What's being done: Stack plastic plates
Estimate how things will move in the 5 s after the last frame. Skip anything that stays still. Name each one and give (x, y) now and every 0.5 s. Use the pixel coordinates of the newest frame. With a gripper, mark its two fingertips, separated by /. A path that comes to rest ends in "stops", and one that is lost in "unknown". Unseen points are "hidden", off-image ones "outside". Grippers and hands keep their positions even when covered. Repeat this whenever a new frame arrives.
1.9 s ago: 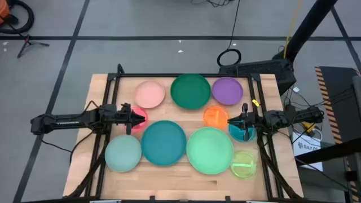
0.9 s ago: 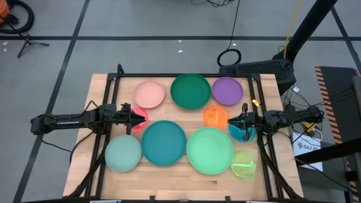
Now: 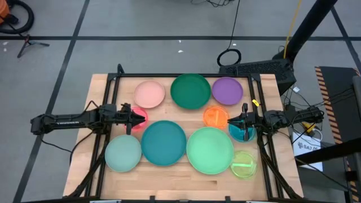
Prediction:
robot's left gripper: (145, 119)/(145, 121) (145, 115)/(146, 118) (143, 106)/(143, 109) (134, 98)/(135, 102) (136, 98)/(136, 101) (133, 101)/(132, 104) (133, 102)/(132, 106) (130, 99)/(129, 103) (130, 96)/(129, 100) stops
robot's right gripper: (228, 123)/(227, 121) (228, 121)/(228, 120) (228, 119)/(228, 118) (218, 118)/(218, 117) (203, 121)/(204, 120) (191, 125)/(191, 124) (193, 127)/(193, 125) (198, 129)/(197, 122) (199, 131)/(198, 125) (200, 134)/(199, 129) (201, 132)/(201, 132)

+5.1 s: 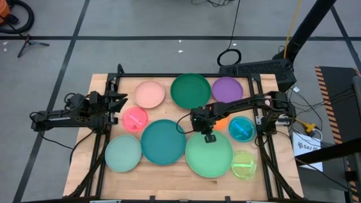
large light green plate: (209, 153) (207, 146) (188, 128) (178, 96) (184, 84) (188, 86) (189, 88) (190, 90) stops
robot's left gripper: (128, 95)/(128, 99) (128, 95)/(128, 99) (125, 93)/(125, 97) (124, 93)/(124, 97) (125, 93)/(125, 97) (125, 93)/(125, 97) (126, 93)/(126, 97) (135, 96)/(135, 100) (155, 107)/(156, 110) (161, 116)/(161, 119) (165, 118)/(165, 121)
robot's right gripper: (202, 132)/(202, 132) (206, 125)/(206, 125) (195, 106)/(195, 106) (193, 77)/(193, 77) (201, 74)/(202, 74) (202, 76)/(203, 76) (203, 77)/(207, 76) (203, 79)/(207, 76) (198, 104)/(199, 99) (203, 120)/(203, 114) (205, 114)/(205, 108)

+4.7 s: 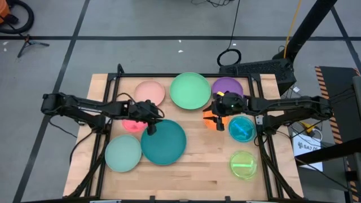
large teal plate: (164, 142) (164, 142) (164, 142) (164, 142) (164, 142) (164, 142) (169, 134) (179, 105) (182, 83) (184, 83) (185, 86)
robot's left gripper: (162, 118)/(163, 121) (166, 117)/(166, 120) (163, 116)/(164, 121) (161, 113)/(162, 120) (161, 117)/(162, 125) (162, 122)/(162, 122) (163, 116)/(163, 116) (164, 87)/(164, 88) (164, 69)/(164, 69) (168, 71)/(169, 71) (170, 73)/(170, 73)

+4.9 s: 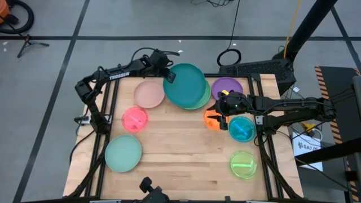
large teal plate: (184, 85) (187, 87) (189, 89) stops
pale pink plate: (149, 94) (149, 94) (149, 94) (149, 94) (149, 94) (149, 94) (149, 94) (149, 94) (150, 94) (152, 92) (157, 86)
robot's left gripper: (169, 72)/(170, 72) (171, 74)/(172, 75) (170, 74)/(173, 76) (170, 88)/(173, 93) (166, 111)/(166, 117) (161, 108)/(161, 113) (159, 102)/(160, 107) (155, 104)/(156, 109) (154, 105)/(155, 109) (154, 105)/(154, 105) (159, 100)/(159, 100)
robot's right gripper: (207, 116)/(207, 110) (207, 116)/(207, 110) (207, 116)/(207, 110) (207, 114)/(207, 108) (207, 118)/(208, 113) (208, 113)/(211, 108) (212, 110)/(215, 105) (210, 105)/(213, 101) (208, 106)/(211, 101) (208, 106)/(211, 102) (207, 109)/(210, 104)

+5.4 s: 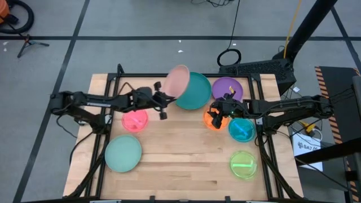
pale pink plate: (176, 82) (182, 86) (185, 89) (189, 90) stops
pale blue-green plate: (123, 153) (123, 153) (123, 153) (123, 153) (123, 153) (123, 153) (123, 153) (123, 153) (125, 151) (127, 149) (149, 149)
robot's left gripper: (176, 98)/(176, 99) (182, 101)/(182, 101) (184, 99)/(184, 101) (185, 99)/(185, 103) (174, 105)/(175, 111) (152, 139)/(152, 144) (135, 158)/(137, 163) (135, 159)/(138, 165) (135, 159)/(138, 163) (136, 163)/(136, 164) (151, 166)/(151, 166)
robot's right gripper: (207, 112)/(210, 107) (208, 112)/(210, 107) (208, 112)/(210, 107) (208, 111)/(210, 106) (208, 111)/(210, 106) (205, 117)/(207, 112) (204, 117)/(206, 112) (203, 117)/(205, 112) (203, 117)/(205, 111) (203, 119)/(205, 113) (197, 140)/(196, 133)

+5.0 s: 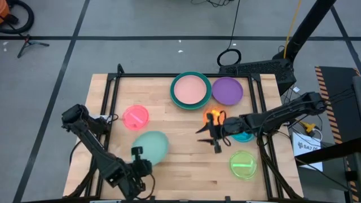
pale blue-green plate: (149, 149) (163, 139) (164, 139) (168, 138) (171, 134) (180, 109) (187, 92) (189, 87) stops
robot's left gripper: (151, 166)/(151, 166) (162, 157)/(162, 157) (163, 157)/(163, 157) (166, 155)/(166, 155) (167, 148)/(167, 153) (155, 125)/(155, 132) (149, 106)/(151, 112) (148, 103)/(151, 108) (149, 102)/(152, 108) (152, 98)/(155, 104) (154, 98)/(157, 105)
robot's right gripper: (197, 140)/(196, 133) (187, 153)/(184, 145) (182, 156)/(179, 149) (180, 150)/(178, 144) (180, 147)/(180, 146) (185, 124)/(185, 124) (186, 97)/(186, 97) (188, 97)/(188, 95) (187, 98)/(189, 92) (190, 101)/(194, 97) (216, 109)/(222, 105)

